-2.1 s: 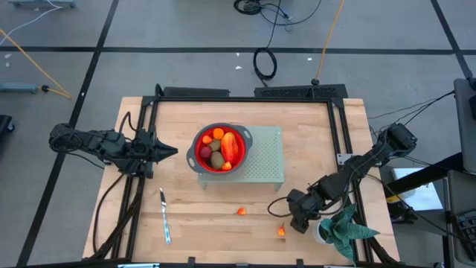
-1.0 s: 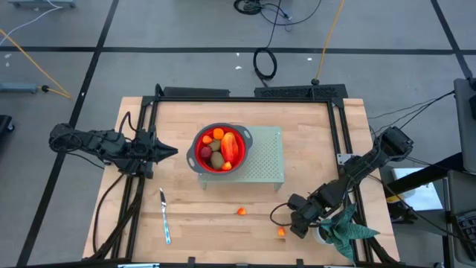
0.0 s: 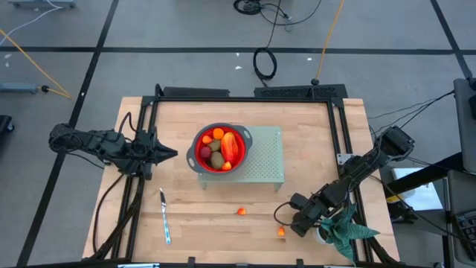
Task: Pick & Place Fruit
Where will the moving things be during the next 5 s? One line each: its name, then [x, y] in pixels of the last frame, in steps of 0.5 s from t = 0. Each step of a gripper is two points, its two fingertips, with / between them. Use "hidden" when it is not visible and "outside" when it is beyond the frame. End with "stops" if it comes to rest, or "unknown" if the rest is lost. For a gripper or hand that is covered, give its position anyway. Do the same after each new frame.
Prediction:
dark red plum: hidden hidden hidden [287, 211] [276, 187] [270, 160] [269, 154] [269, 154] [268, 156] [268, 159] [267, 162]
robot's left gripper: [178, 153]/[178, 154] [178, 153]/[178, 154] [178, 153]/[178, 154] [178, 152]/[178, 153] [178, 151]/[178, 152] [185, 146]/[185, 147] [208, 151]/[208, 153] [236, 158]/[235, 163] [252, 149]/[250, 164] [265, 153]/[262, 168] [269, 157]/[265, 172]
robot's right gripper: [294, 228]/[302, 216] [294, 226]/[302, 216] [295, 223]/[299, 217] [285, 222]/[287, 216] [272, 194]/[270, 187] [265, 166]/[264, 157] [263, 160]/[263, 150] [263, 160]/[263, 150] [263, 162]/[263, 153] [263, 163]/[262, 156] [262, 167]/[261, 160]

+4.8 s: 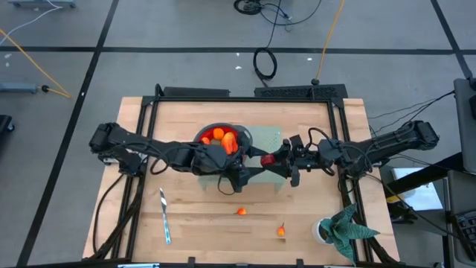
dark red plum: [268, 160] [267, 163] [264, 166] [262, 168] [260, 168] [249, 159] hidden hidden hidden hidden hidden
robot's left gripper: [267, 153]/[264, 168] [269, 160]/[265, 175] [269, 161]/[265, 176] [268, 162]/[264, 177] [267, 166]/[264, 175] [257, 158]/[255, 166] [233, 140]/[234, 150] [223, 148]/[224, 159] [221, 147]/[223, 157] stops
robot's right gripper: [263, 165]/[262, 159] [262, 170]/[260, 164] [259, 173]/[257, 167] stops

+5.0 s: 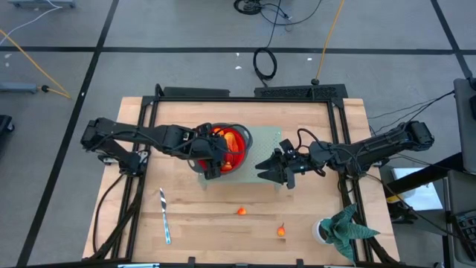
robot's left gripper: [221, 144]/[224, 159] [211, 137]/[215, 154] [194, 134]/[197, 151] [191, 140]/[193, 158] [191, 144]/[192, 163] [183, 148]/[181, 166] [177, 154]/[173, 170] [173, 156]/[168, 172] stops
robot's right gripper: [257, 174]/[255, 167] [259, 180]/[256, 171] [266, 198]/[260, 187] [276, 217]/[270, 207] [277, 221]/[273, 213] [284, 229]/[279, 222] [278, 234]/[274, 225] [286, 243]/[278, 233] [285, 241]/[277, 231] [283, 236]/[276, 227] [281, 233]/[277, 228]

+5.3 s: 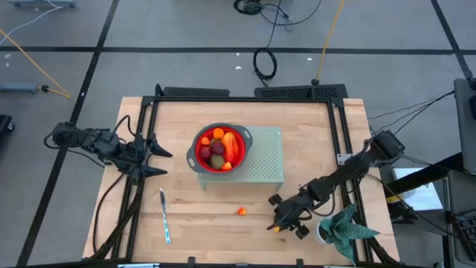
small yellow-orange pepper: [277, 228] [267, 220] [259, 218] [249, 193] [242, 176] [237, 161] [230, 150] [226, 153] [224, 157] stops
robot's right gripper: [278, 232]/[274, 226] [269, 224]/[265, 218] [260, 223]/[256, 216] [248, 203]/[245, 195] [239, 171]/[238, 163] [236, 166]/[236, 157] [228, 151]/[229, 144] [226, 156]/[226, 149] [223, 160]/[224, 153] stops

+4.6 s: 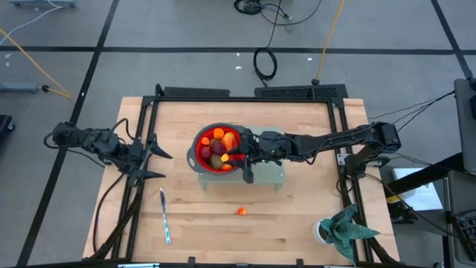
robot's right gripper: [225, 161]/[225, 155] [224, 162]/[225, 152] [227, 190]/[225, 184] [237, 216]/[237, 216] [245, 221]/[244, 221] [247, 224]/[247, 224] [242, 230]/[242, 230] [240, 229]/[240, 229] [236, 221]/[236, 217] [238, 220]/[239, 212] [237, 215]/[239, 207]

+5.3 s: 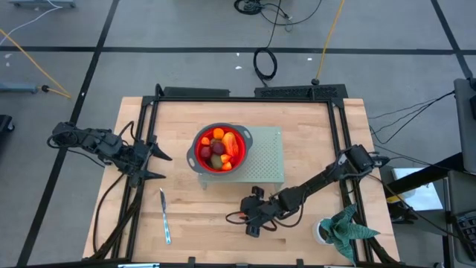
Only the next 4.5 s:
small red-orange pepper: [243, 214] [245, 215] [245, 216] [241, 220] [232, 227] [224, 231] [223, 225] [223, 203] [224, 173] [233, 148]
robot's right gripper: [240, 217]/[241, 208] [243, 218]/[245, 208] [241, 220]/[243, 209] [241, 219]/[243, 211] [234, 228]/[235, 222] [221, 237]/[220, 231] [221, 228]/[219, 221] [219, 222]/[218, 214] [220, 178]/[221, 170] [230, 151]/[232, 144]

